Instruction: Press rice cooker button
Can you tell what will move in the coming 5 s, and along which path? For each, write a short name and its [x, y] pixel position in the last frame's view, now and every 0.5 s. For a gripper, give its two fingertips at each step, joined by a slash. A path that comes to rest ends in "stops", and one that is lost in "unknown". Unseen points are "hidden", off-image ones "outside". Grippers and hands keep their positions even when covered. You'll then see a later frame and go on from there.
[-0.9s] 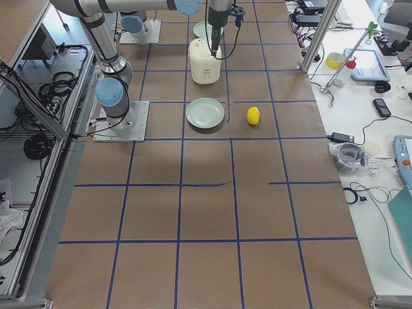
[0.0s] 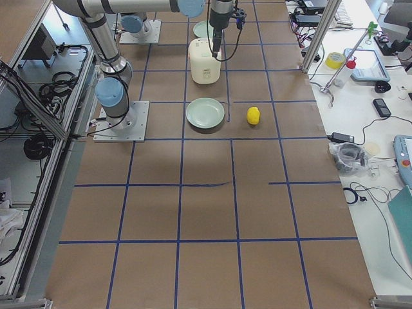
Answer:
robot gripper: [215, 57]/[215, 55] [215, 55]/[215, 54] [215, 54]/[215, 53] [215, 53]/[215, 51] [212, 47]/[212, 46] [211, 47]/[211, 46] [211, 50]/[211, 49] [210, 52]/[210, 51] [209, 54]/[209, 53] [209, 55]/[209, 54] [212, 52]/[212, 51]

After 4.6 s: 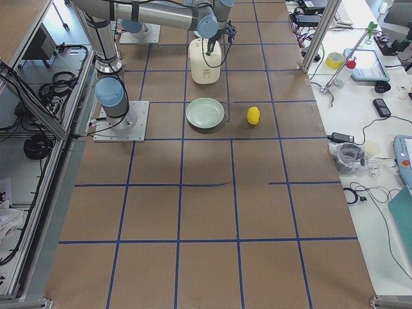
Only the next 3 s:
cream rice cooker lid: [205, 50] [204, 43] [204, 36] [204, 31] [203, 29] stops
robot gripper: [209, 55]/[209, 54] [213, 52]/[213, 50] [217, 48]/[217, 47] [220, 50]/[220, 49] [223, 56]/[223, 55] [220, 57]/[220, 55] [217, 57]/[217, 55]

